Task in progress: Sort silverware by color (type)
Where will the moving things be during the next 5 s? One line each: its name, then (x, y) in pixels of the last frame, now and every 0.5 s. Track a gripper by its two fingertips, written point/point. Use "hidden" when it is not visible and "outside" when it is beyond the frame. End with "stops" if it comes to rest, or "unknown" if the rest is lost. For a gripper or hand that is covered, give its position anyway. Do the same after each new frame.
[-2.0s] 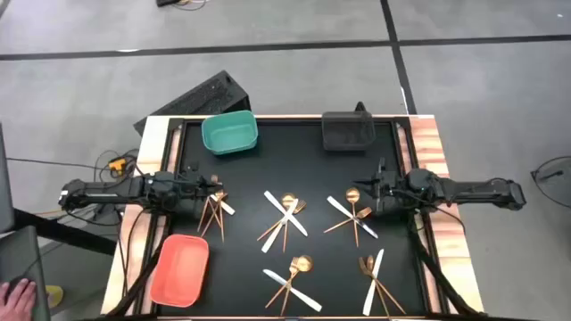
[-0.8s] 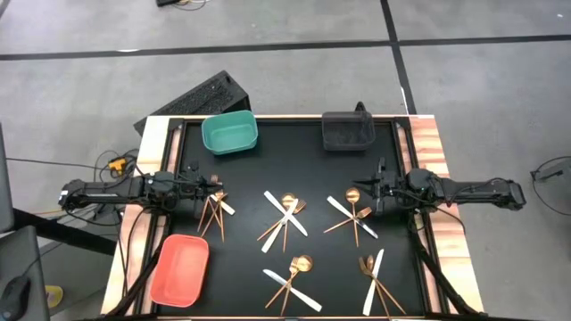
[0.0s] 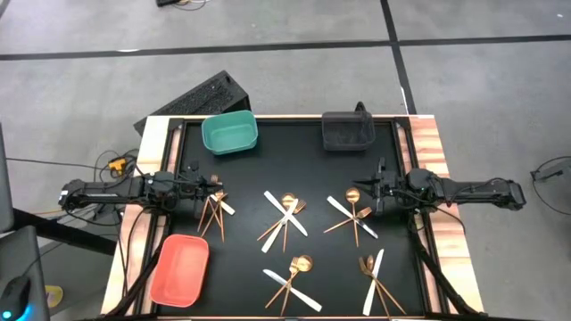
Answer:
right gripper: (353, 181)/(353, 184) (353, 181)/(353, 184) (353, 181)/(353, 184) (353, 181)/(353, 184) (353, 181)/(353, 184) (353, 181)/(353, 184) (353, 181)/(353, 184) (353, 178)/(353, 180) (353, 169)/(352, 173) (353, 161)/(352, 165) (347, 166)/(345, 171)

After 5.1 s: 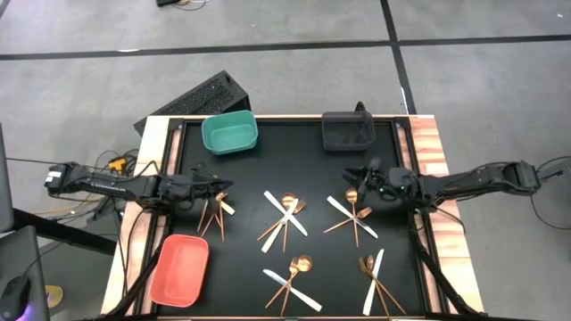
copper fork: (212, 215) (212, 215) (212, 215) (212, 213) (211, 212) (206, 211) (195, 231) (190, 251) (190, 260) (190, 270) (190, 272)
left gripper: (234, 182)/(234, 185) (228, 202)/(214, 209) (224, 211)/(209, 213) (218, 212)/(210, 212) (214, 210)/(210, 210) (209, 208)/(205, 208) (198, 229)/(194, 229) (194, 247)/(188, 247) (196, 254)/(188, 255) (198, 262)/(187, 262) (218, 239)/(208, 242)

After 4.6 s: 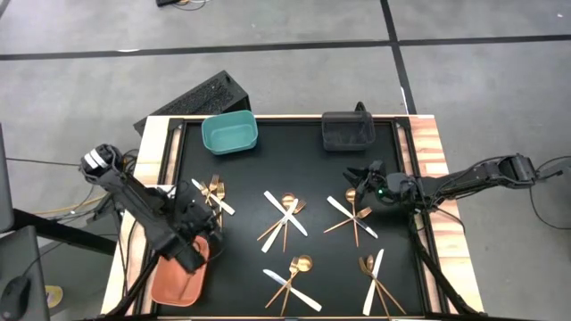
copper spoon: (286, 220) (286, 220) (286, 220) (286, 220) (286, 220) (286, 220) (286, 221) (282, 219) (268, 195) (254, 171) (242, 148)
shiny table knife: (285, 213) (285, 213) (285, 213) (285, 213) (285, 213) (285, 214) (285, 215) (284, 219) (281, 230) (279, 240) (278, 243)
shiny table knife: (280, 226) (280, 226) (280, 226) (280, 226) (280, 226) (280, 226) (280, 226) (280, 231) (278, 247) (277, 263) (277, 266)
copper fork: (283, 220) (283, 220) (283, 220) (283, 220) (283, 220) (283, 220) (283, 221) (283, 225) (285, 235) (288, 246) (289, 248)
left gripper: (198, 263)/(187, 264) (222, 233)/(213, 237) (247, 202)/(239, 209) (271, 172)/(265, 182) (280, 181)/(275, 194) (288, 190)/(283, 204) (292, 198)/(288, 207) (290, 197)/(288, 201) (277, 181)/(276, 184) (264, 164)/(264, 167) (252, 141)/(253, 145)
right gripper: (347, 168)/(343, 175) (346, 167)/(343, 174) (346, 166)/(343, 172) (345, 165)/(343, 171) (335, 171)/(331, 178) (328, 174)/(325, 182) stops

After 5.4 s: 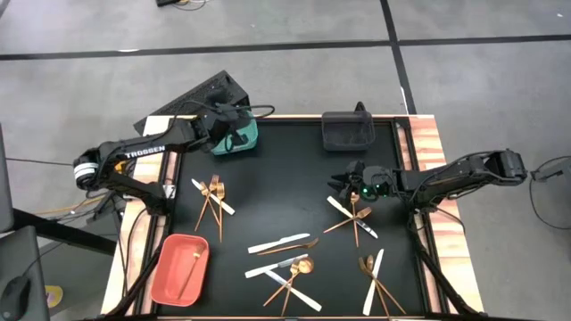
shiny table knife: (278, 243) (278, 243) (278, 243) (278, 243) (278, 243) (278, 243) (283, 249) (282, 249) (283, 230) (285, 206) (297, 168)
left gripper: (242, 122)/(244, 126) (238, 120)/(244, 129) (247, 122)/(252, 134) (273, 154)/(274, 164) (275, 185)/(275, 196) (279, 237)/(272, 246) (283, 250)/(277, 256) (277, 249)/(274, 252) (273, 230)/(272, 235) (274, 208)/(275, 212) (277, 176)/(279, 180)
right gripper: (331, 176)/(327, 183) (331, 176)/(327, 183) (335, 178)/(331, 185) (343, 183)/(339, 189) (334, 181)/(329, 187) (334, 178)/(329, 185) (334, 177)/(329, 183) (334, 177)/(329, 184) (331, 178)/(327, 184) (327, 179)/(324, 185) (324, 166)/(322, 174)

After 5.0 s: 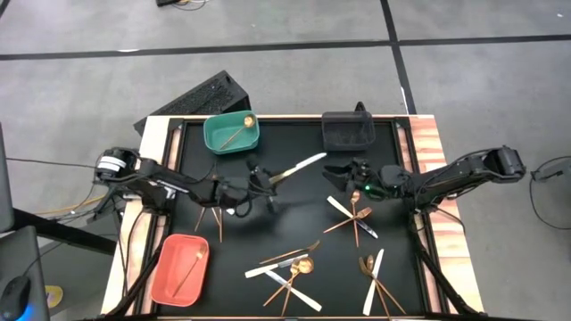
shiny table knife: (297, 168) (302, 165) (303, 166) (338, 143) (353, 134) (361, 130) (354, 133) (347, 137) stops
left gripper: (277, 176)/(279, 180) (280, 172)/(281, 177) (281, 169)/(283, 177) (276, 173)/(279, 183) (273, 173)/(277, 184) (271, 172)/(276, 183) (272, 172)/(277, 182) (274, 171)/(279, 182) (275, 183)/(278, 195) (277, 197)/(277, 210) (278, 208)/(277, 219)
right gripper: (324, 166)/(322, 174) (317, 158)/(313, 162) (314, 161)/(312, 164) (337, 141)/(337, 144) (351, 132)/(350, 136) (360, 127)/(359, 131) (359, 127)/(358, 135) (359, 128)/(357, 139) (345, 153)/(343, 165) (330, 180)/(326, 192) (319, 189)/(315, 201)

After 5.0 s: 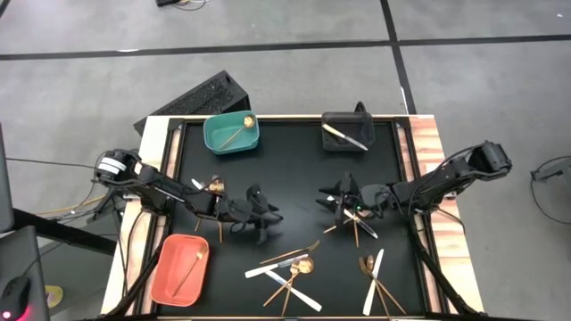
copper fork: (380, 284) (380, 284) (380, 284) (380, 284) (381, 286) (385, 286) (383, 266) (353, 232) (322, 215) (310, 217) hidden
copper spoon: (377, 285) (377, 285) (377, 285) (377, 285) (378, 286) (379, 286) (384, 275) (388, 257) stops
left gripper: (278, 208)/(277, 219) (283, 221)/(282, 233) (290, 225)/(290, 238) (296, 226)/(296, 239) (298, 226)/(298, 239) (297, 224)/(297, 238) (297, 222)/(298, 235) (303, 217)/(304, 229) (307, 214)/(307, 224) (297, 213)/(297, 218) (277, 207)/(277, 210)
right gripper: (319, 189)/(315, 201) (322, 201)/(319, 212) (335, 224)/(335, 235) (353, 251)/(358, 262) (362, 264)/(368, 272) (365, 266)/(369, 271) (355, 251)/(357, 255) (326, 221)/(325, 224) (302, 208)/(301, 211) (292, 206)/(292, 211) (299, 193)/(297, 202)

